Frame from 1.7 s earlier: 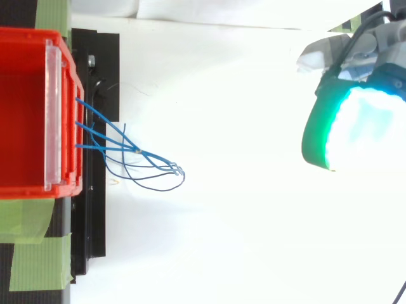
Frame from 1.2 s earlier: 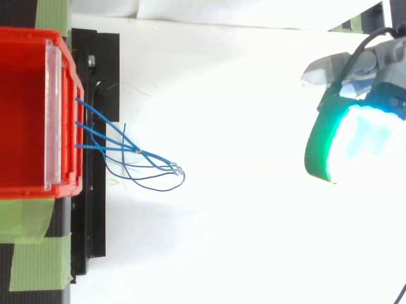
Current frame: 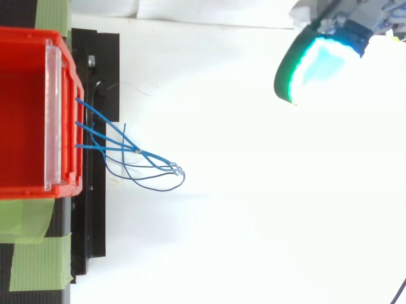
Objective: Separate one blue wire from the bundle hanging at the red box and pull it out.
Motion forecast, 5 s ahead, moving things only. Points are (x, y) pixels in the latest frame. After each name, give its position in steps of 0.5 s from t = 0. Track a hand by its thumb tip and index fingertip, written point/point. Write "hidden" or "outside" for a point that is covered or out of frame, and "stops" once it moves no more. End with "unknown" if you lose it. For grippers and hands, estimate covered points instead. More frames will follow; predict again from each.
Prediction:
five-fingered robot hand: (405, 120)/(301, 100) (399, 103)/(283, 92) (391, 86)/(265, 85) (360, 86)/(246, 80) (312, 88)/(213, 79) (283, 91)/(191, 82) (265, 103)/(177, 90) (249, 117)/(163, 99) (231, 135)/(151, 113) (207, 156)/(134, 133) (187, 166)/(119, 146)

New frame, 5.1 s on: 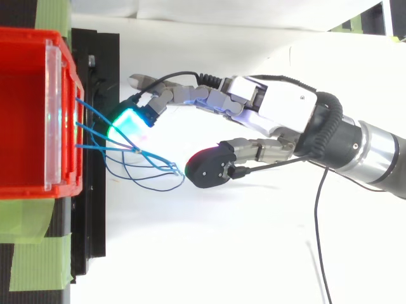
five-fingered robot hand: (186, 167)/(119, 147) (178, 183)/(123, 160) (173, 194)/(125, 168) (169, 191)/(122, 164) (168, 189)/(124, 164) (167, 189)/(127, 166) (163, 177)/(124, 156) (159, 172)/(123, 150) (156, 176)/(123, 151) (152, 178)/(123, 152) (150, 177)/(122, 150)

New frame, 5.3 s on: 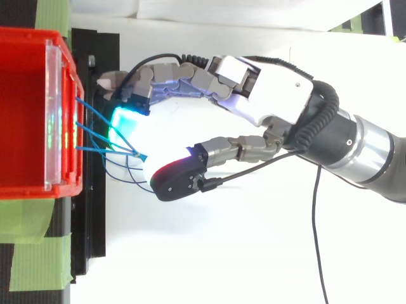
blue wire: (134, 153) (134, 158) (134, 159) (135, 159) (134, 159) (134, 159) (135, 159) (135, 158) (136, 157) (137, 161) (138, 165)
blue wire: (134, 155) (134, 159) (134, 160) (135, 161) (134, 160) (134, 160) (135, 160) (135, 160) (136, 159) (137, 163) (138, 168)
blue wire: (141, 165) (140, 170) (140, 172) (140, 173) (140, 172) (140, 173) (141, 173) (141, 173) (141, 174) (138, 177) (135, 182)
five-fingered robot hand: (148, 177)/(122, 149) (145, 187)/(119, 159) (143, 189)/(117, 161) (142, 190)/(117, 164) (141, 188)/(118, 165) (140, 184)/(118, 166) (139, 181)/(118, 165) (137, 178)/(118, 166) (136, 175)/(119, 167) (137, 177)/(121, 172) (139, 181)/(123, 178)

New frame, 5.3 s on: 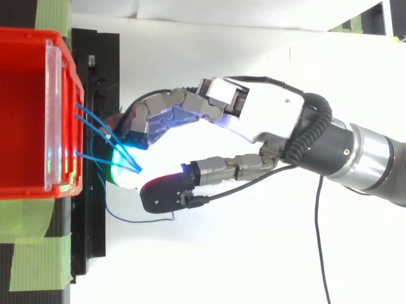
blue wire: (138, 168) (148, 168) (157, 169) (167, 168) (178, 167) (183, 163) (186, 162) (185, 161) (184, 161) (188, 161) (191, 160)
blue wire: (138, 170) (147, 171) (156, 172) (166, 172) (176, 171) (182, 168) (185, 167) (185, 166) (184, 165) (187, 165) (190, 164)
blue wire: (133, 184) (143, 186) (154, 187) (166, 189) (178, 193) (185, 194) (187, 191) (186, 190) (186, 190) (187, 186) (188, 184)
five-fingered robot hand: (140, 183)/(124, 182) (150, 185)/(134, 185) (159, 186)/(143, 187) (171, 185)/(153, 188) (183, 182)/(163, 189) (189, 174)/(167, 193) (190, 170)/(171, 192) stops

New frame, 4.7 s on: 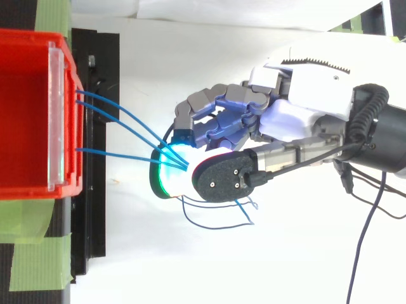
blue wire: (190, 161) (191, 159) (197, 147) (204, 136) (207, 101) (208, 93) (209, 96) (209, 108) (209, 121) (209, 129) (209, 117)
blue wire: (190, 165) (190, 163) (196, 152) (202, 141) (205, 106) (206, 98) (207, 100) (207, 114) (207, 127) (206, 136) (207, 125)
blue wire: (188, 184) (188, 184) (192, 174) (195, 164) (200, 128) (201, 117) (202, 118) (199, 131) (196, 143) (191, 153) (179, 157)
five-fingered robot hand: (190, 170)/(174, 191) (191, 169)/(174, 191) (196, 162)/(179, 179) (202, 155)/(185, 167) (203, 116)/(188, 123) (204, 106)/(190, 111) (204, 112)/(191, 111) (205, 126)/(193, 121) (206, 141)/(194, 132) (206, 150)/(196, 138) (207, 143)/(201, 128)

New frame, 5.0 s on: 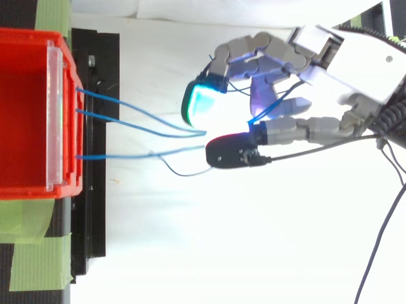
blue wire: (209, 117) (213, 98) (209, 118) (203, 145) (202, 144) (204, 144) (202, 145) (201, 142) (201, 141) (200, 140) (197, 139)
blue wire: (207, 125) (210, 106) (206, 127) (201, 155) (201, 153) (202, 153) (202, 153) (200, 148) (200, 147) (200, 146) (197, 143)
blue wire: (179, 157) (124, 208) (119, 192) (122, 204) (122, 198) stops
five-fingered robot hand: (207, 143)/(201, 128) (211, 120)/(206, 104) (207, 144)/(199, 130) (209, 174)/(195, 162) (211, 172)/(197, 163) (218, 183)/(198, 163) (218, 189)/(199, 163) (214, 186)/(199, 163) (213, 180)/(199, 163) (211, 174)/(199, 163) (211, 175)/(199, 163)

